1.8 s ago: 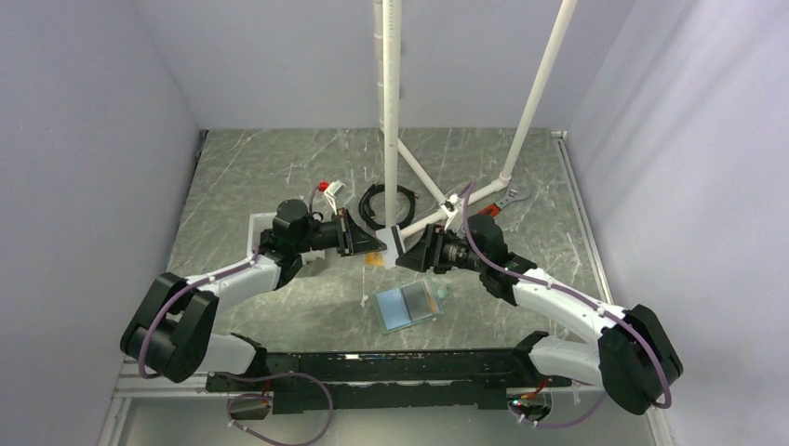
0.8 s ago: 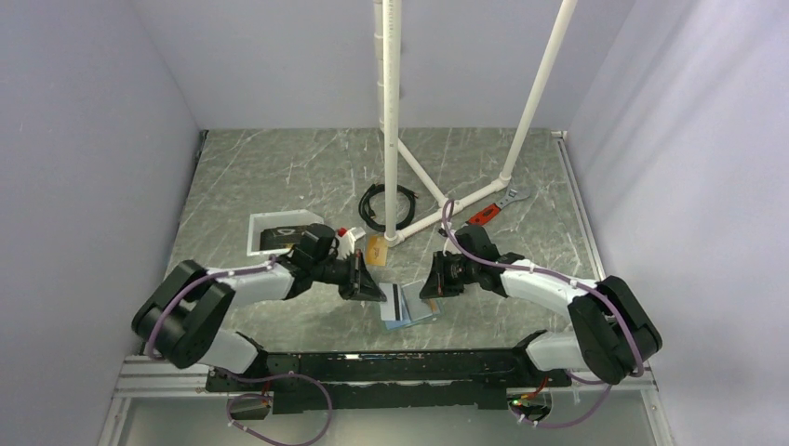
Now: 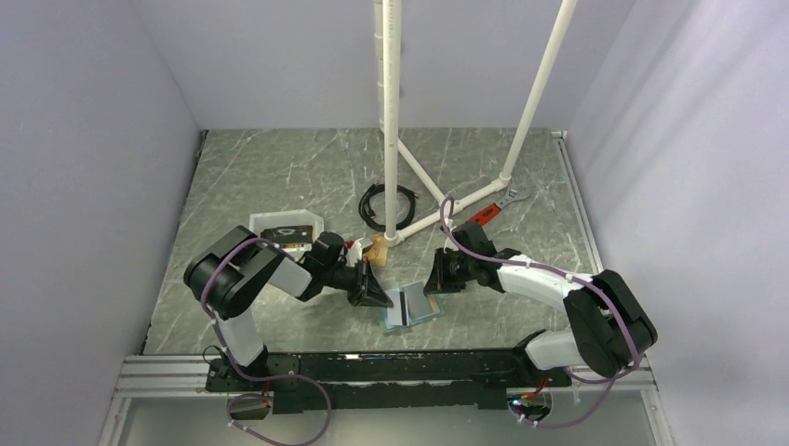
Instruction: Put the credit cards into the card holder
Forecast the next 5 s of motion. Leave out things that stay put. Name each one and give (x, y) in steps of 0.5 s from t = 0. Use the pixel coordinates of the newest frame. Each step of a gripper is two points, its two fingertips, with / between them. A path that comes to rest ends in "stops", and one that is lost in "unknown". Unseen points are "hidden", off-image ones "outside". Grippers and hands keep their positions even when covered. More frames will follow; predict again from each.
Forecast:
silver card with black stripe: (397, 308) (396, 312) (397, 314) (401, 308) (407, 303) (414, 302) stops
robot's left gripper: (392, 304)/(392, 304) (391, 307)/(391, 307) (392, 311)/(392, 311) (394, 306)/(394, 306) (400, 301)/(400, 301) (404, 301)/(404, 301) (406, 303)/(412, 299) (401, 305)/(412, 301) (404, 305)/(423, 299) (354, 256)/(375, 250) (353, 253)/(372, 248)
robot's right gripper: (425, 290)/(426, 290) (426, 289)/(427, 289) (426, 289)/(427, 289) (426, 289)/(427, 289) (427, 289)/(427, 289) (431, 288)/(437, 288) (429, 294)/(431, 294) (429, 296)/(430, 296) (433, 293)/(435, 293) (409, 261)/(421, 259) (387, 254)/(390, 254)

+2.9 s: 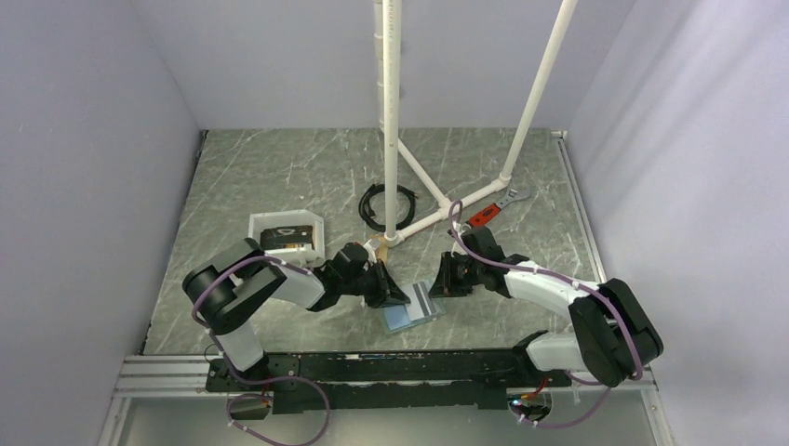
gold credit card: (377, 251) (374, 253) (371, 255) (368, 257) (365, 259) (362, 261) (359, 263) (355, 265) (352, 267) (349, 269) (347, 271)
robot's left gripper: (408, 301)/(409, 300) (397, 307)/(407, 301) (409, 306)/(423, 301) (368, 271)/(388, 266) (351, 253)/(371, 247) (362, 250)/(379, 245) (353, 264)/(370, 257) (350, 272)/(368, 264) (338, 278)/(358, 271) (321, 288)/(338, 278) (324, 291)/(338, 281)
robot's right gripper: (429, 294)/(432, 294) (429, 296)/(430, 296) (430, 294)/(432, 294) (422, 268)/(434, 267) (388, 258)/(392, 258) (381, 256)/(384, 256) (369, 261)/(372, 260) (372, 276)/(378, 275) (367, 283)/(382, 275) (352, 265)/(357, 263) (349, 269)/(354, 266)

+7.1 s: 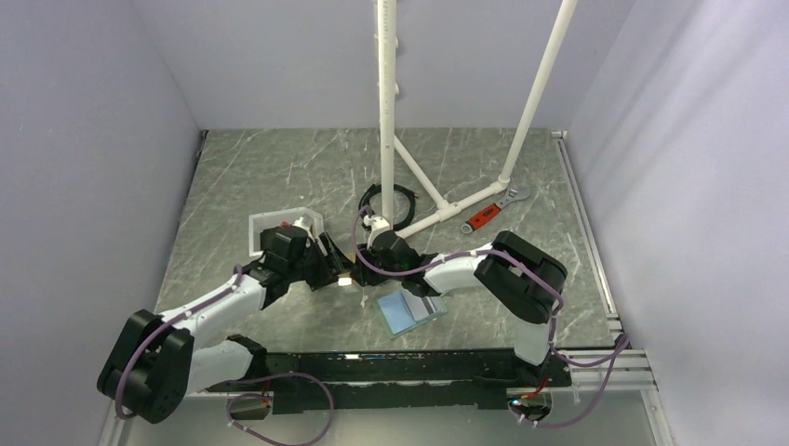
robot's left gripper: (338, 277)/(354, 265) (334, 272)/(352, 260) (341, 267)/(355, 254) (331, 273)/(341, 266) (333, 286)/(337, 283) (337, 279)/(341, 277) (337, 279)/(341, 277) (332, 279)/(342, 272) stops
robot's right gripper: (351, 277)/(358, 274) (347, 284)/(354, 281) (343, 287)/(350, 284) (361, 279)/(375, 271) (362, 269)/(375, 260) (352, 268)/(365, 261) (351, 268)/(363, 264) (351, 287)/(363, 284) (359, 270)/(375, 267) stops

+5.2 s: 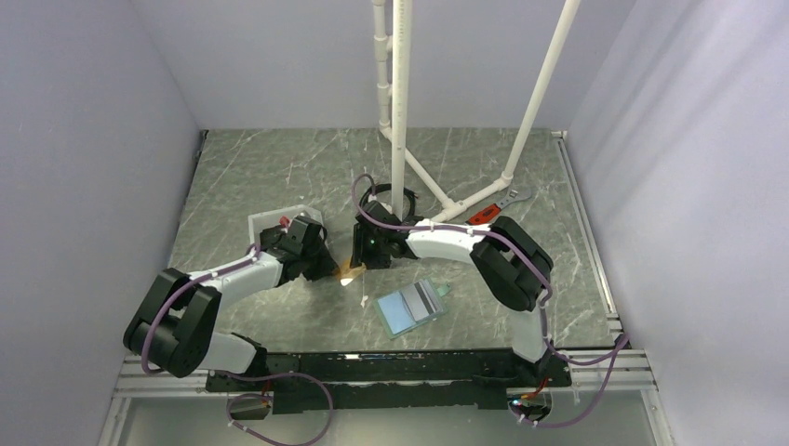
robot's right gripper: (353, 265)/(368, 267) (357, 261)/(371, 262) (360, 259)/(375, 260) (356, 260)/(370, 261) (352, 263)/(365, 264) (365, 263)/(375, 263) (370, 251)/(370, 251) stops

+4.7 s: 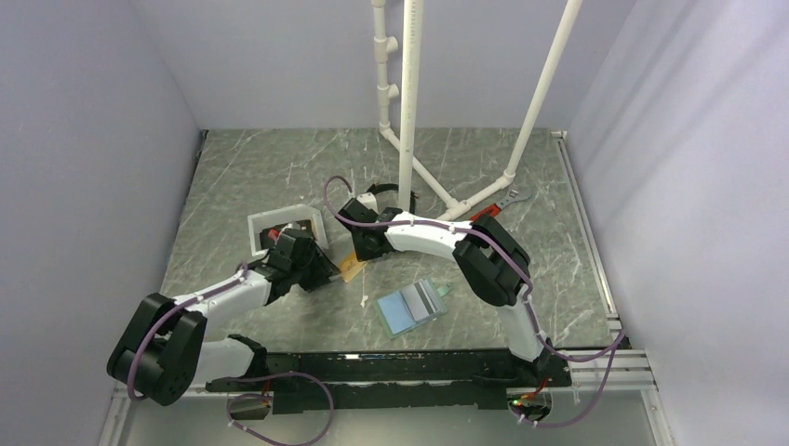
robot's left gripper: (328, 278)/(339, 270) (333, 268)/(343, 258) (336, 271)/(346, 260) (335, 271)/(346, 259) (334, 268)/(347, 255) (334, 267)/(347, 254) (342, 264)/(353, 252) (338, 259)/(349, 249) (323, 277)/(338, 265) (302, 270)/(322, 257) (307, 294)/(323, 282)
robot's right gripper: (368, 257)/(368, 257) (366, 256)/(367, 256) (364, 256)/(364, 256) (356, 256)/(357, 256) (359, 252)/(359, 252) (363, 251)/(363, 251) (361, 250)/(361, 250) (356, 251)/(357, 251) (354, 262)/(373, 249) (352, 269)/(375, 247) (346, 266)/(366, 254)

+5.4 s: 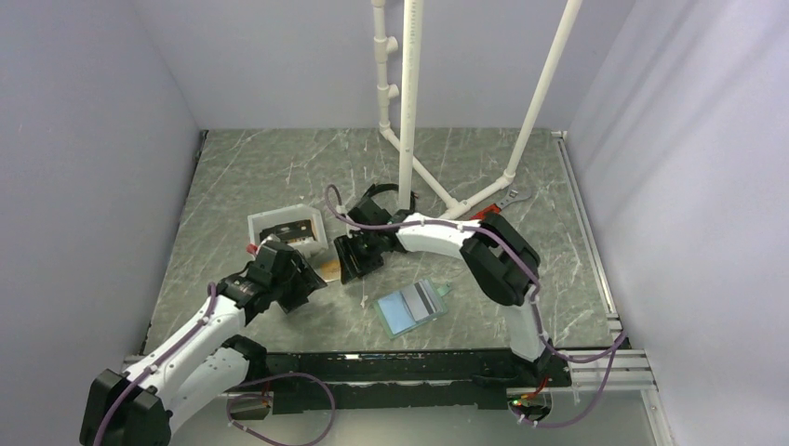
robot's left gripper: (307, 298)/(324, 283) (280, 285)/(302, 266) (263, 285)/(286, 266) (256, 282)/(280, 263) (280, 292)/(304, 274) (280, 297)/(301, 276) (265, 286)/(286, 266) (240, 275)/(263, 256) (231, 277)/(255, 259) (228, 276)/(251, 259) (223, 275)/(248, 259)
robot's right gripper: (343, 282)/(357, 277) (337, 279)/(345, 252) (337, 286)/(337, 257) (329, 280)/(330, 275) (337, 299)/(341, 291) (350, 285)/(359, 262) (335, 276)/(345, 256) (338, 305)/(349, 285) (327, 290)/(354, 273) (324, 286)/(348, 276) (326, 288)/(348, 278)

